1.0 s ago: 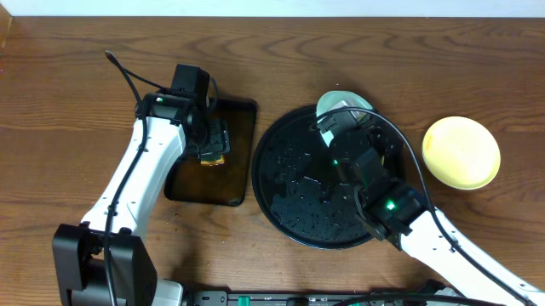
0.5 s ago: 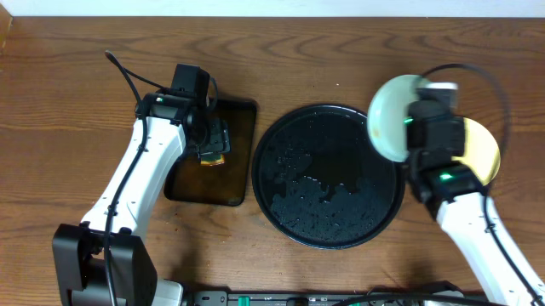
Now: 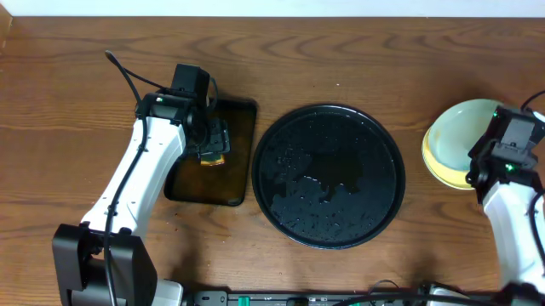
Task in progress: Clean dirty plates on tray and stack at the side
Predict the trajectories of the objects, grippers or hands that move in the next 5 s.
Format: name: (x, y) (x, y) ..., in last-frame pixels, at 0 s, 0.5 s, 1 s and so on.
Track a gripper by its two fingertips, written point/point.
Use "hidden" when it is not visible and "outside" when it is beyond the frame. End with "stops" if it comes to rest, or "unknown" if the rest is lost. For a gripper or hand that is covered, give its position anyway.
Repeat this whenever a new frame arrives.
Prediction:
pale green plate: (468, 136) (461, 152) stops
robot's left gripper: (190, 150)/(222, 146) (190, 150)/(222, 146) (187, 165)/(220, 161) (190, 181)/(224, 182) (184, 183)/(219, 184) (184, 184)/(219, 184) (184, 183)/(219, 184) (184, 183)/(219, 183) (184, 183)/(219, 183) (183, 185)/(218, 185) (157, 193)/(191, 187)
robot's right gripper: (512, 151)/(512, 151) (453, 133)/(472, 143) (400, 177)/(439, 188) (410, 174)/(455, 181) (414, 176)/(461, 181) (414, 177)/(461, 182) (403, 169)/(453, 163) (388, 178)/(434, 170) stops

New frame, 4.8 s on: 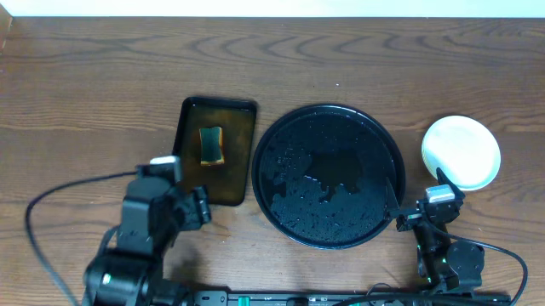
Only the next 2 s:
robot's left gripper: (168, 190)/(203, 188) (157, 186)/(189, 180) (153, 175)/(187, 172) stops

